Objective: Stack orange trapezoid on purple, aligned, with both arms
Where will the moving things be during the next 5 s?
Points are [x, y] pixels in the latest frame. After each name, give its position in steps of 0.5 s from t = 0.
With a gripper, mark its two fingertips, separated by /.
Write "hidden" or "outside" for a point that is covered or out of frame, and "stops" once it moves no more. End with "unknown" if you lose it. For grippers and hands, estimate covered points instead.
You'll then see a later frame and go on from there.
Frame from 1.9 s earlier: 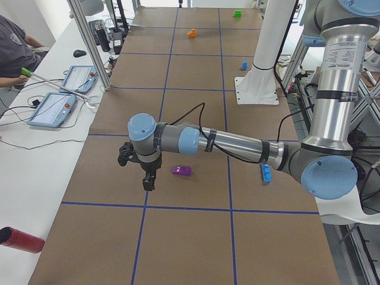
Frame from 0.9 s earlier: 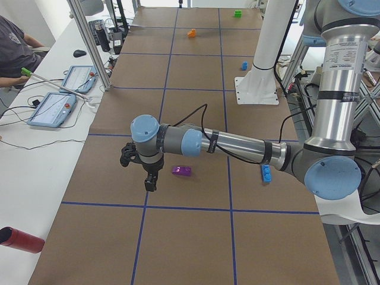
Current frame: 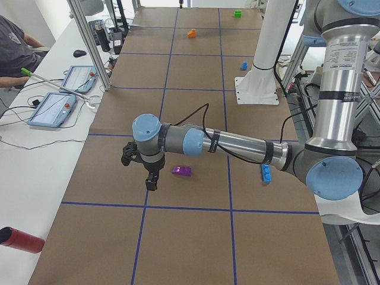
purple trapezoid block: [182, 171] [182, 171] [182, 171] [182, 171] [182, 171] [182, 171] [179, 161] [174, 145] [175, 117] [180, 101] [185, 90]
robot's left gripper: [155, 188]/[161, 168] [157, 187]/[163, 167] [163, 177]/[168, 160] [172, 170]/[175, 154] [177, 174]/[181, 159] [182, 175]/[185, 160] [184, 177]/[187, 165] [181, 165]/[182, 160] [178, 120]/[179, 116] [184, 94]/[185, 90] [189, 89]/[189, 86]
robot's right gripper: [181, 9]/[182, 4] [181, 9]/[182, 4] [181, 9]/[182, 5] [181, 9]/[182, 5] [182, 11]/[182, 7] [182, 13]/[183, 8] [182, 13]/[183, 9] [182, 13]/[183, 9] [182, 15]/[183, 11] stops

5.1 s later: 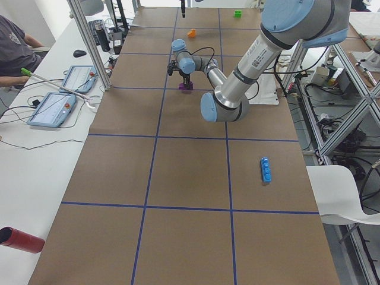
orange trapezoid block: [192, 33] [192, 33] [192, 33] [192, 33] [192, 33] [192, 33] [191, 34] [188, 34] [181, 34] [183, 50] [187, 69]
robot's left gripper: [189, 89]/[190, 86] [191, 89]/[191, 86] [190, 89]/[190, 82] [180, 83]/[181, 73] [178, 82]/[178, 72] [178, 82]/[178, 72] [178, 82]/[178, 72] [178, 80]/[178, 69] [174, 84]/[175, 74] [170, 107]/[173, 96] [169, 119]/[173, 107]
robot's right gripper: [184, 18]/[184, 13] [184, 18]/[184, 13] [185, 19]/[184, 15] [187, 23]/[187, 18] [190, 29]/[190, 24] [193, 33]/[192, 28] [193, 35]/[192, 30] [193, 35]/[193, 33] [183, 36]/[183, 34] [181, 52]/[181, 50] [189, 71]/[190, 69]

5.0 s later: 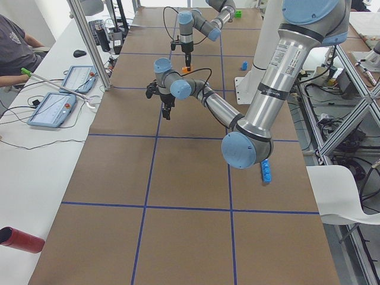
robot's left gripper: [169, 119]/[173, 107] [169, 120]/[173, 108] [169, 120]/[173, 108] [169, 119]/[174, 107] [170, 118]/[174, 106] [170, 118]/[174, 106] [170, 118]/[174, 106] [170, 118]/[174, 106] [170, 117]/[174, 105] [171, 118]/[174, 105] [167, 130]/[172, 117]
robot's right gripper: [190, 71]/[190, 69] [193, 80]/[193, 77] [193, 82]/[193, 79] [193, 82]/[193, 79] [194, 83]/[194, 80] [194, 84]/[194, 81] [194, 84]/[194, 81] [194, 84]/[194, 81] [193, 84]/[193, 79] [188, 72]/[188, 65] [183, 45]/[184, 39]

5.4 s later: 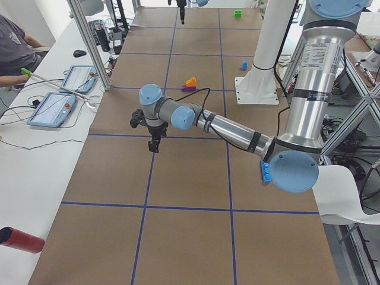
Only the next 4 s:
robot's left gripper: [157, 152]/[164, 137] [148, 179]/[157, 162] [147, 187]/[154, 168] stops
robot's right gripper: [183, 25]/[183, 19] [183, 14]/[184, 9] stops

